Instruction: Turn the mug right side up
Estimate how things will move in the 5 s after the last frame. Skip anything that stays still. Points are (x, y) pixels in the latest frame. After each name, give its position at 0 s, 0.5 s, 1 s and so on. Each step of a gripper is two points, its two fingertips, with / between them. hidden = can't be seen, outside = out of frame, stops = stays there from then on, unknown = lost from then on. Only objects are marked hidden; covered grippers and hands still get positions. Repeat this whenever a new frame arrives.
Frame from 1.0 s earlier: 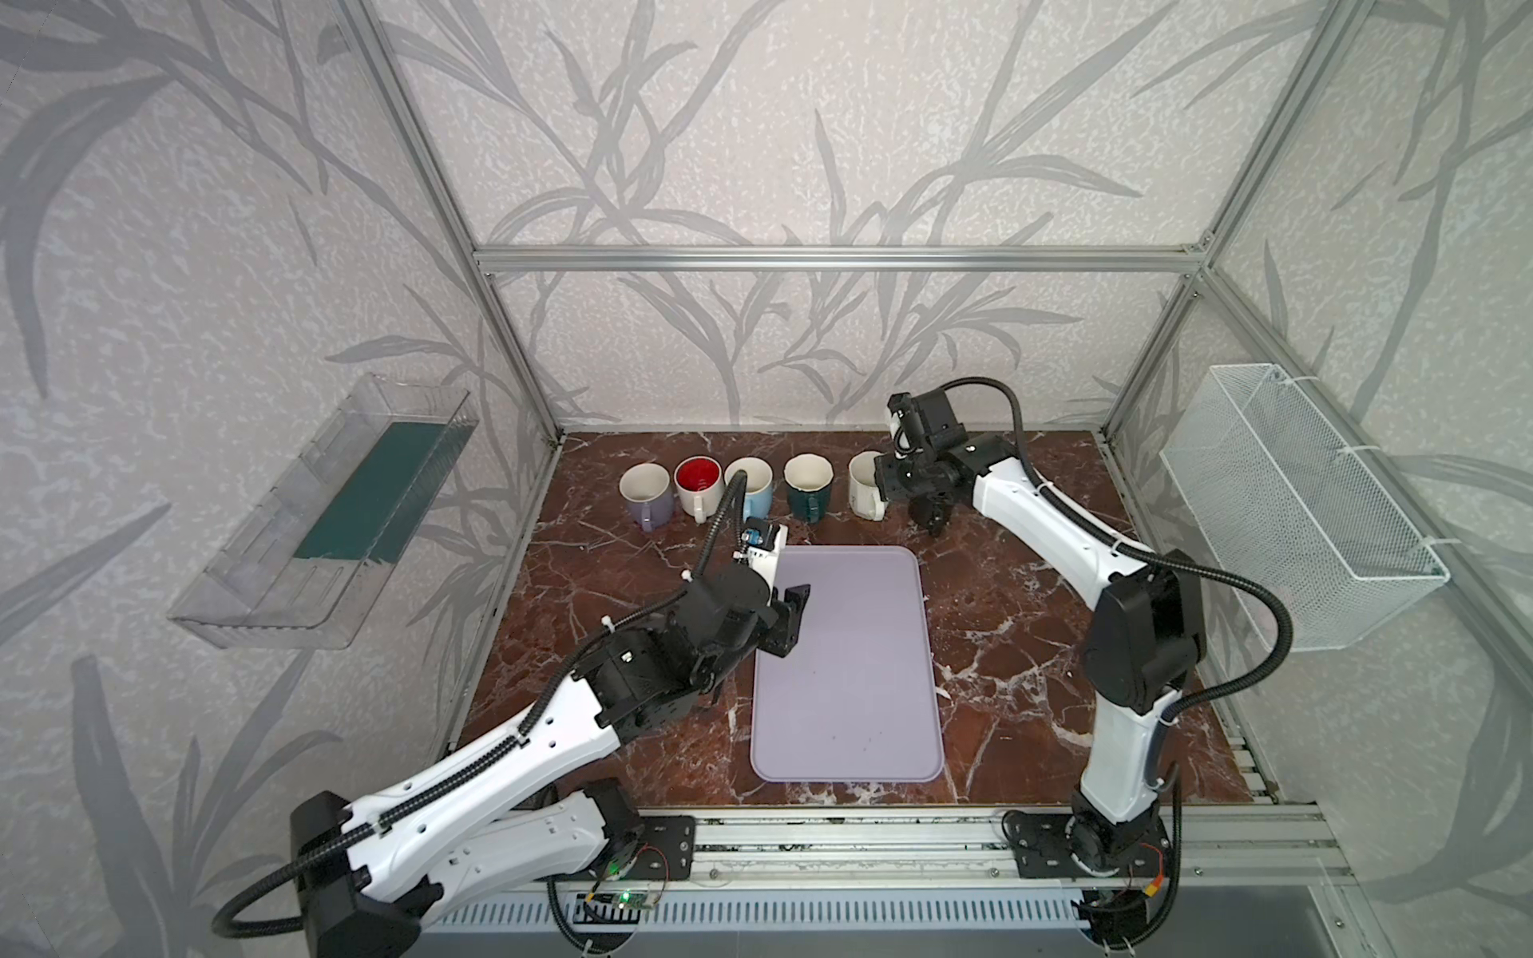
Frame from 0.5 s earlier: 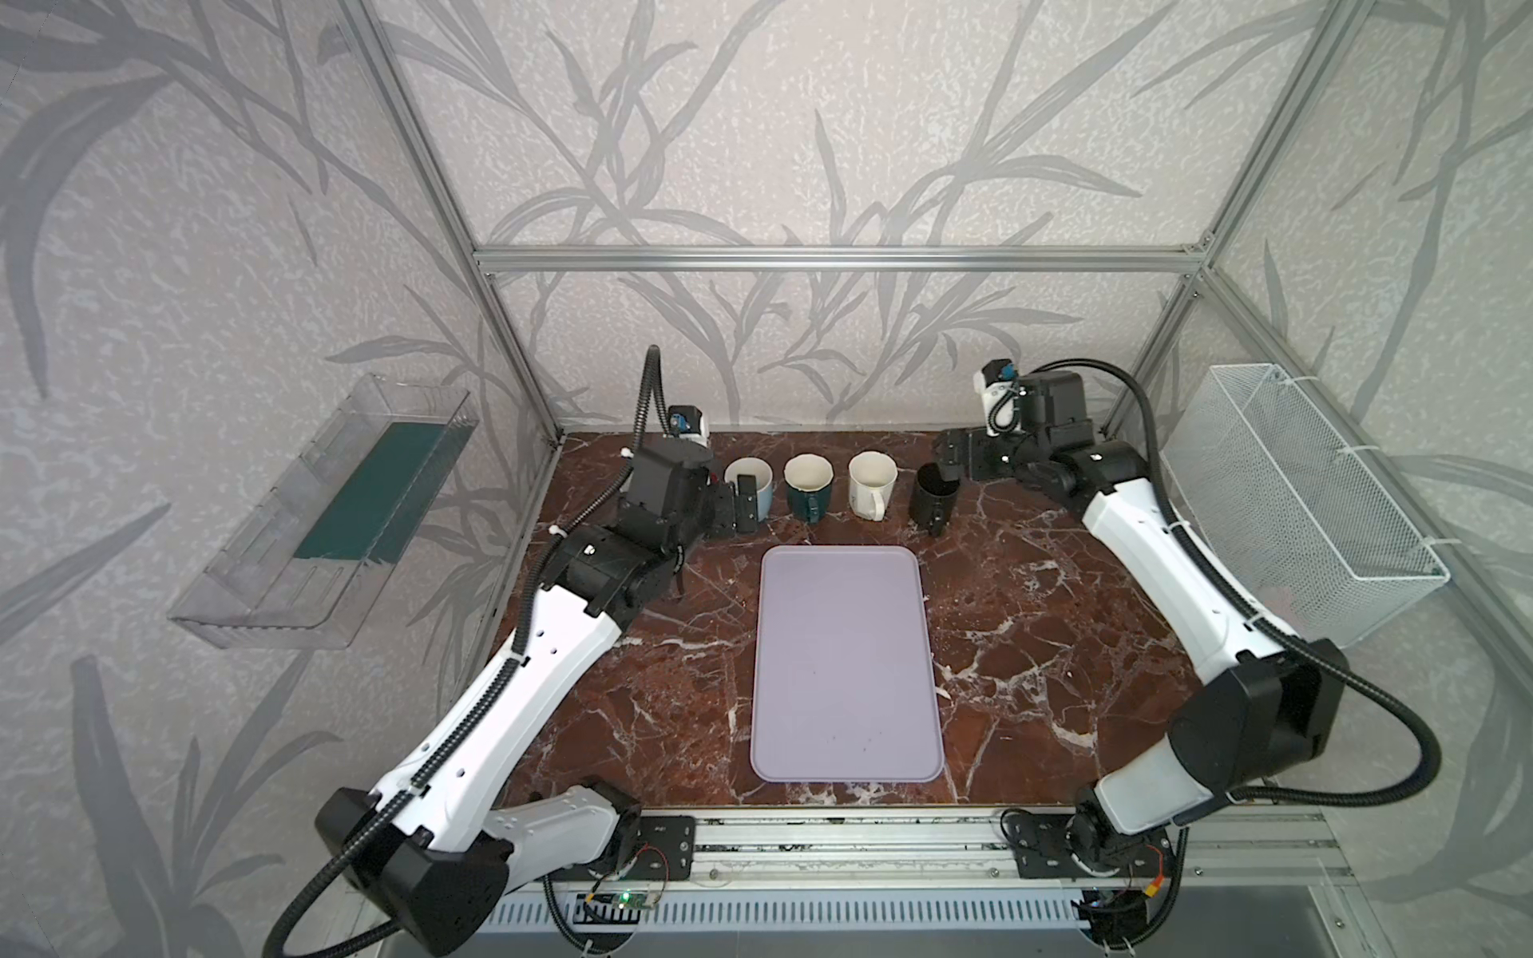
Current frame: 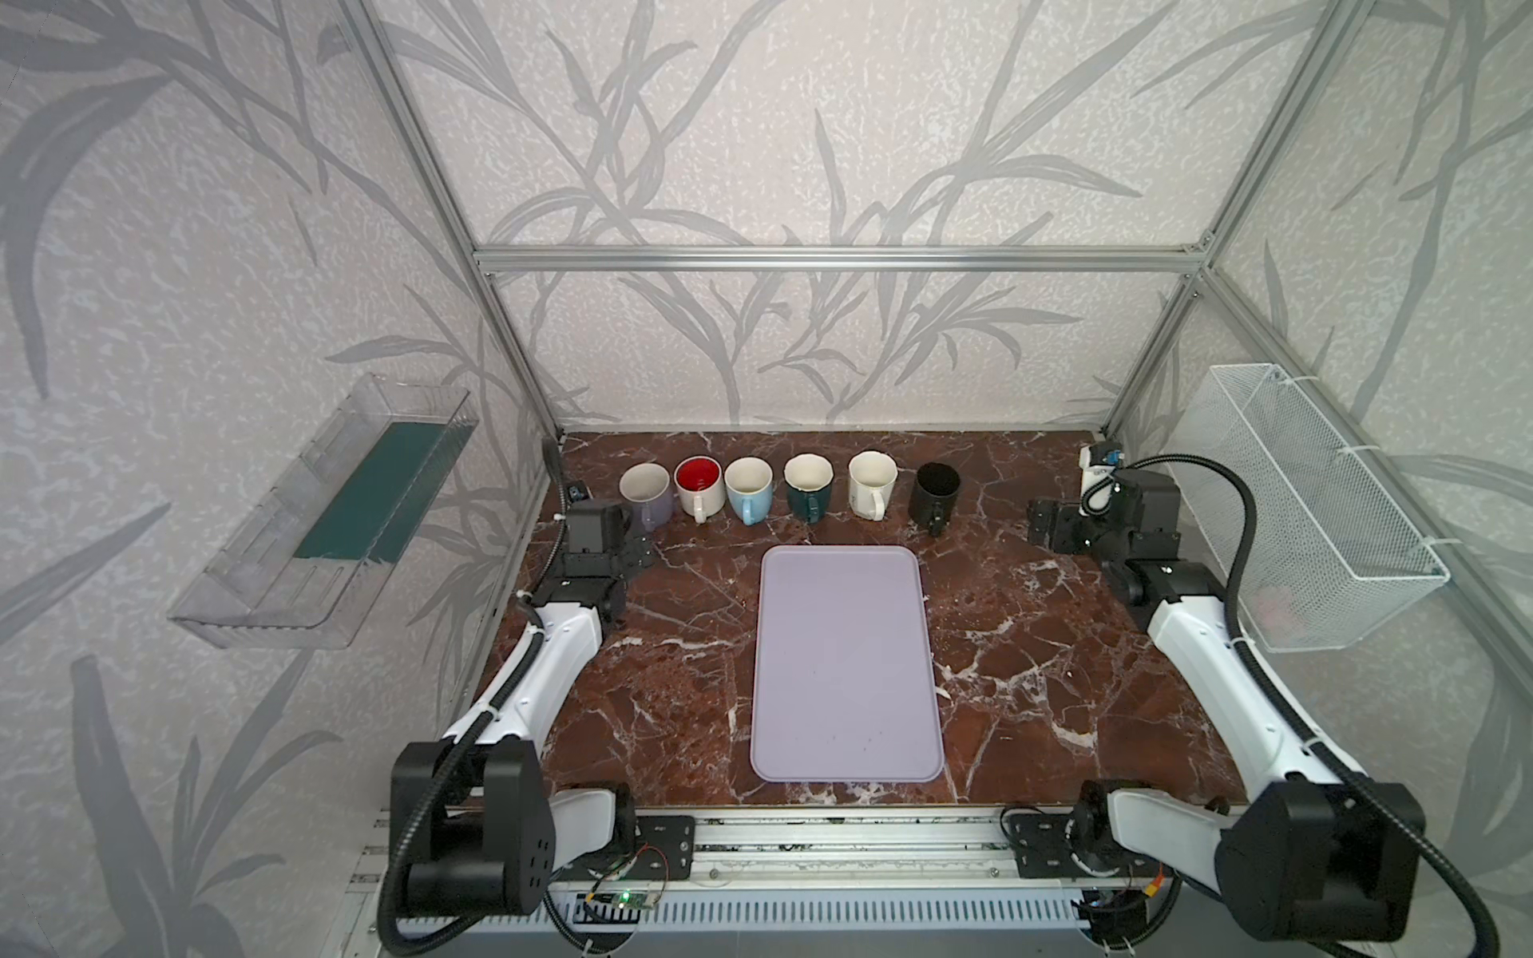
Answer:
robot's left gripper: (568, 554)/(629, 535) (558, 585)/(613, 560) (570, 577)/(625, 555) (572, 572)/(628, 552) (590, 556)/(646, 543) stops
robot's right gripper: (1027, 505)/(1090, 507) (1016, 539)/(1072, 543) (1001, 564)/(1054, 564) (973, 570)/(1023, 558) stops

